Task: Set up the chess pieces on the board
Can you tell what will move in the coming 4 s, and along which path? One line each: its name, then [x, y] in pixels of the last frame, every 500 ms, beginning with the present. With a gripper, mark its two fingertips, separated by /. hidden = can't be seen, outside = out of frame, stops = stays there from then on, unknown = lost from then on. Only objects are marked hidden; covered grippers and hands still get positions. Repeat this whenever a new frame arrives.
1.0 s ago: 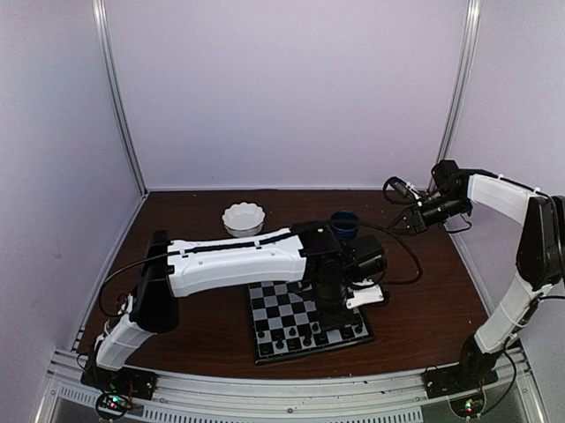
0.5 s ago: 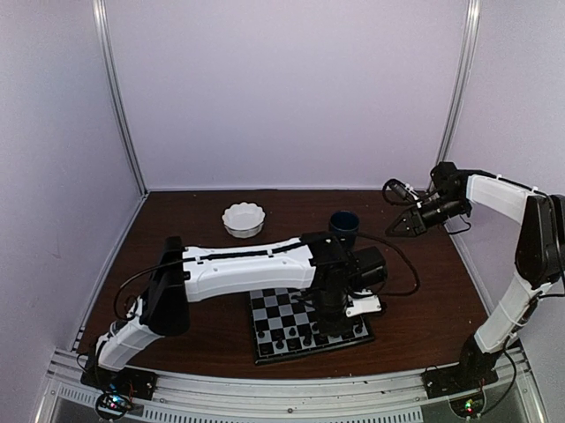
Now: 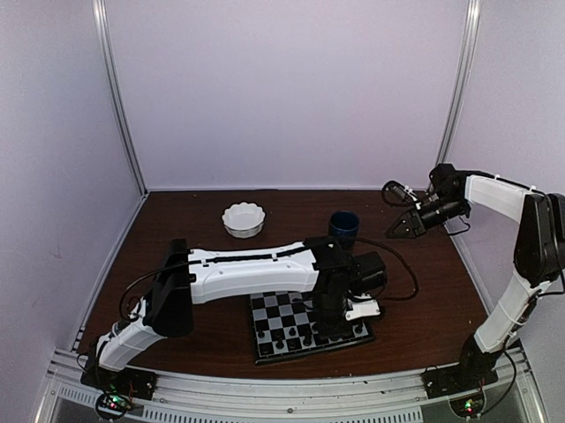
left gripper: [331, 336]/[336, 333] [331, 335]/[336, 333] [331, 335]/[336, 332] [331, 335]/[336, 332] [331, 335]/[337, 332] [330, 335]/[339, 332] [330, 334]/[340, 330] [323, 322]/[333, 318] [254, 240]/[264, 237]
right gripper: [385, 234]/[387, 237] [385, 234]/[387, 237] [385, 234]/[387, 238] [385, 234]/[387, 238] [385, 234]/[387, 238] [385, 234]/[387, 238] [385, 234]/[387, 237] [389, 222]/[390, 226] [415, 170]/[416, 174]

